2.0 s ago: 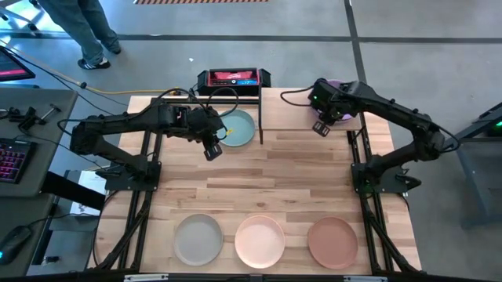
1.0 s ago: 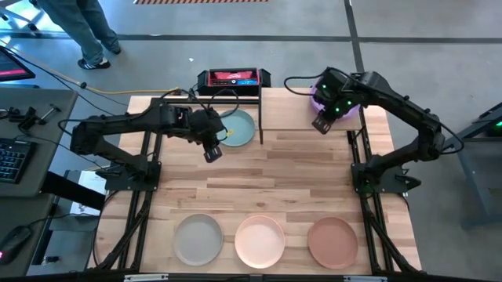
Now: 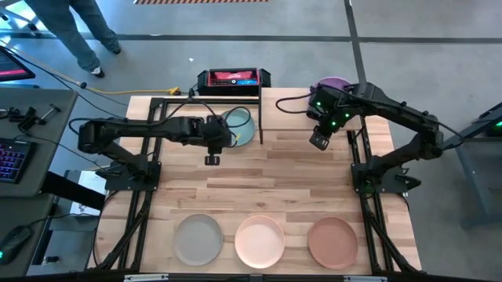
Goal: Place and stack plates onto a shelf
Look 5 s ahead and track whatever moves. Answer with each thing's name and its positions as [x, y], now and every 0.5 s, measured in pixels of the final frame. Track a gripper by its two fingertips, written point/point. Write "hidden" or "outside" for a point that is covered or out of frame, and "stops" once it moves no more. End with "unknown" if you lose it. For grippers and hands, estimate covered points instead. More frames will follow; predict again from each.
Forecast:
teal plate: [235, 128] [235, 128] [235, 128] [236, 128] [233, 127] [226, 124] [221, 111] [224, 84] [244, 66] [272, 71] [283, 84]
robot's left gripper: [224, 139]/[224, 145] [224, 142]/[223, 148] [224, 139]/[224, 145] [224, 142]/[223, 148] [224, 143]/[223, 146] [223, 144]/[223, 144] [220, 134]/[220, 134] [224, 109]/[224, 109] [244, 89]/[244, 89] [268, 97]/[268, 97] [279, 110]/[279, 110]
robot's right gripper: [314, 137]/[316, 134] [314, 137]/[316, 134] [314, 137]/[316, 133] [313, 136]/[315, 133] [313, 136]/[315, 133] [313, 136]/[315, 133] [313, 136]/[315, 133] [317, 135]/[320, 132] [325, 135]/[328, 132] [327, 137]/[330, 135] [326, 139]/[330, 136]

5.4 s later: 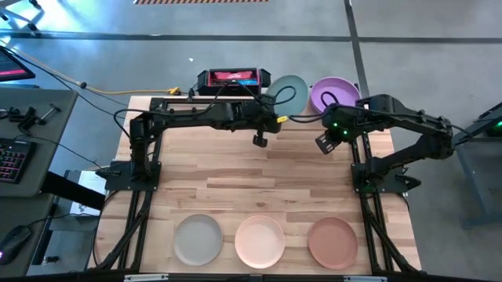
teal plate: [286, 97] [286, 103] [284, 106] stops
robot's left gripper: [278, 120]/[278, 120] [276, 125]/[276, 125] [275, 125]/[275, 126] [275, 124]/[274, 127] [275, 121]/[274, 126] [276, 116]/[276, 121] [254, 108]/[255, 114] [223, 126]/[224, 131] [218, 155]/[219, 161] [217, 168]/[218, 175] [216, 174]/[217, 180]
robot's right gripper: [326, 139]/[330, 136] [326, 139]/[329, 136] [325, 138]/[328, 136] [325, 138]/[328, 136] [324, 139]/[328, 136] [324, 146]/[327, 144] [322, 160]/[324, 157] [321, 195]/[322, 192] [323, 223]/[323, 219] [321, 223]/[321, 219] [319, 223]/[318, 219]

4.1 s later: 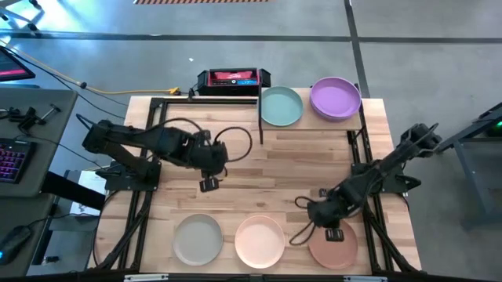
dusty rose plate: [333, 243] [333, 243] [333, 243] [331, 245] [325, 251] [321, 246] [303, 210] [293, 167] [286, 123] [285, 102] [285, 96]
robot's left gripper: [219, 159]/[220, 165] [217, 170]/[218, 176] [215, 174]/[216, 180] [215, 174]/[216, 181] [215, 174]/[216, 181] [215, 174]/[216, 181] [215, 174]/[216, 181] [215, 174]/[216, 181] [218, 162]/[219, 168] [219, 144]/[220, 150] [218, 138]/[220, 143]
robot's right gripper: [324, 225]/[323, 221] [321, 224]/[320, 220] [319, 223]/[318, 219] [319, 223]/[318, 220] [321, 223]/[321, 223] [320, 219]/[320, 219] [309, 189]/[309, 189] [308, 153]/[308, 153] [305, 112]/[305, 112] [312, 84]/[312, 84] [307, 88]/[307, 88]

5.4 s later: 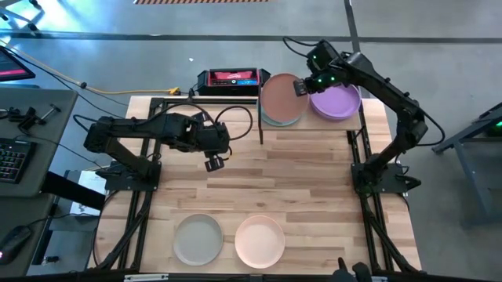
dusty rose plate: [285, 98] [284, 101] [283, 109] [282, 109] [282, 109] [283, 106] [283, 102] stops
robot's left gripper: [218, 138]/[220, 144] [218, 138]/[220, 144] [218, 138]/[220, 144] [218, 138]/[220, 143] [217, 133]/[219, 138] [216, 128]/[219, 133] [216, 128]/[219, 133] [216, 127]/[218, 132] [213, 137]/[215, 143] [201, 166]/[203, 171] [192, 197]/[192, 202]
robot's right gripper: [305, 90]/[305, 90] [304, 93]/[304, 93] [302, 94]/[305, 93] [289, 111]/[292, 110] [275, 134]/[278, 132] [270, 136]/[273, 133] [279, 126]/[282, 124] [278, 132]/[281, 129] [279, 147]/[281, 144] [275, 165]/[277, 162] [274, 176]/[277, 172]

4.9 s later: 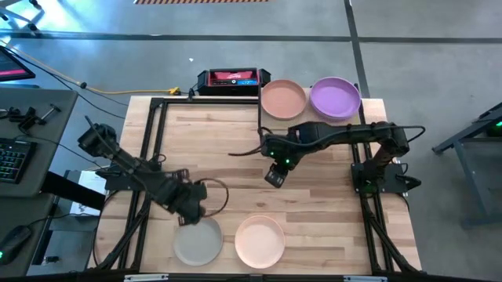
gray plate: [198, 240] [198, 240] [198, 240] [198, 240] [198, 240] [197, 241] [196, 244] [203, 240] [214, 222] [225, 195] [236, 167]
robot's left gripper: [192, 193]/[193, 199] [189, 210]/[189, 216] [186, 215]/[186, 221] [186, 214]/[187, 220] [188, 216]/[189, 221] [190, 218]/[190, 220] [191, 220]/[191, 220] [193, 219]/[193, 219] [202, 200]/[202, 200] [216, 174]/[216, 174] [223, 147]/[223, 147]
robot's right gripper: [274, 174]/[276, 170] [275, 182]/[278, 178] [276, 184]/[278, 180] [276, 184]/[278, 179] [276, 186]/[278, 182] [277, 189]/[279, 184] [278, 193]/[280, 188] [277, 191]/[280, 186] [277, 181]/[280, 177] [270, 162]/[273, 159] [264, 148]/[268, 145]

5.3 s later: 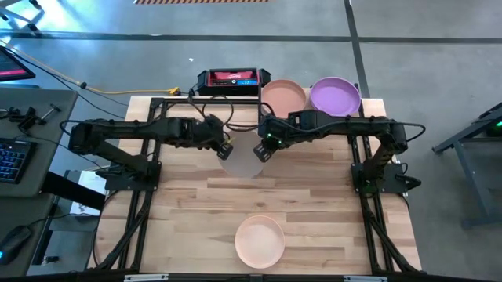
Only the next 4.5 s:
gray plate: [242, 153] [246, 151] [249, 150] [251, 151] [255, 148] [266, 129] [281, 97] stops
robot's left gripper: [224, 140]/[224, 140] [228, 135]/[228, 135] [229, 135]/[229, 135] [231, 135]/[233, 137] [232, 122]/[236, 125] [230, 117]/[233, 120] [227, 111]/[231, 113] [224, 106]/[228, 108] stops
robot's right gripper: [264, 145]/[267, 141] [265, 142]/[267, 140] [268, 141]/[268, 141] [269, 140]/[269, 140] [273, 138]/[273, 138] [283, 117]/[283, 116] [299, 87]/[299, 87] [303, 81]/[303, 81] [303, 86]/[303, 86] [303, 88]/[303, 88]

